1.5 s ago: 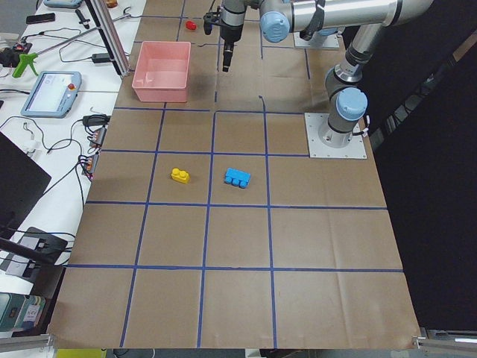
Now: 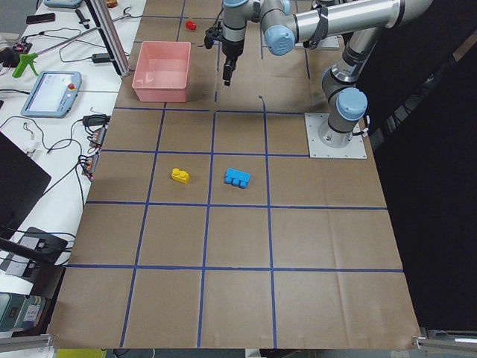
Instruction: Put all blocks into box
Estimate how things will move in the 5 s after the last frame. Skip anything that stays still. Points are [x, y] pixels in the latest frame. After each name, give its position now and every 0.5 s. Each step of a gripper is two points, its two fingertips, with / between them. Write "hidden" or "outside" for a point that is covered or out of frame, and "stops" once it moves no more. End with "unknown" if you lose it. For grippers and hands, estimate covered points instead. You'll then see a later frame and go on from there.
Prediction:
blue block: [237, 177] [237, 177] [237, 177] [237, 177] [237, 177] [230, 163] [224, 148] [209, 123] [180, 75] [160, 55] [162, 54]
right gripper: [227, 86]/[228, 80] [227, 119]/[229, 112] [227, 151]/[230, 144] [227, 184]/[230, 177] [234, 187]/[238, 178] [228, 172]/[231, 164] [222, 158]/[224, 150] [208, 132]/[210, 125] [181, 84]/[182, 78] [162, 64]/[163, 58] [164, 69]/[165, 62]

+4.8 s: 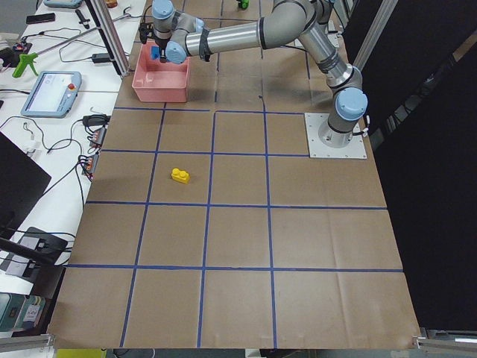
blue block: [162, 54] hidden hidden hidden [168, 75] stops
yellow block: [180, 176] [180, 176] [180, 176] [180, 176] [180, 176] [180, 176] [179, 175] [177, 172] [171, 141] [162, 97] [155, 68]
green block: [242, 4] hidden hidden hidden [189, 12] [180, 30] [173, 51] [174, 60] stops
right gripper: [163, 63]/[165, 56] [165, 81]/[167, 74] [167, 100]/[169, 93] [170, 125]/[172, 118] [174, 163]/[177, 156] [173, 180]/[177, 173] [174, 183]/[178, 175] [175, 179]/[178, 172] [171, 147]/[174, 141] [166, 102]/[167, 96] [162, 72]/[163, 66]
left gripper: [241, 7]/[242, 2] outside outside outside [186, 18]/[186, 12] [177, 35]/[177, 29] [168, 53]/[168, 47] [166, 55]/[166, 49] [168, 42]/[168, 36] [173, 21]/[172, 16] [179, 9]/[176, 5]

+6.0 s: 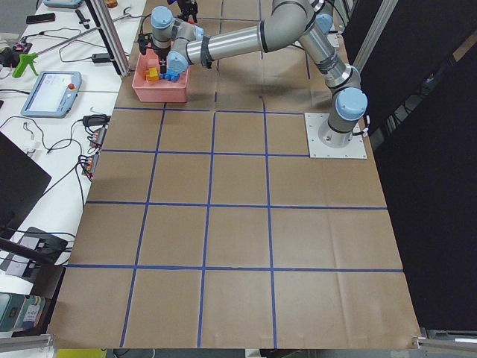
red block: hidden hidden hidden [179, 10] [168, 19] [161, 38] [162, 51] [166, 60] stops
right gripper: [162, 73]/[164, 66] [184, 74]/[184, 68] [205, 75]/[205, 69] [221, 75]/[219, 70] stops
left gripper: [195, 22]/[185, 22] [192, 20]/[183, 19] [189, 17]/[181, 15] [182, 11]/[174, 9] [172, 20]/[165, 18] [164, 40]/[158, 37] [162, 43]/[158, 39] [163, 39]/[160, 32] [180, 4]/[177, 1] outside outside

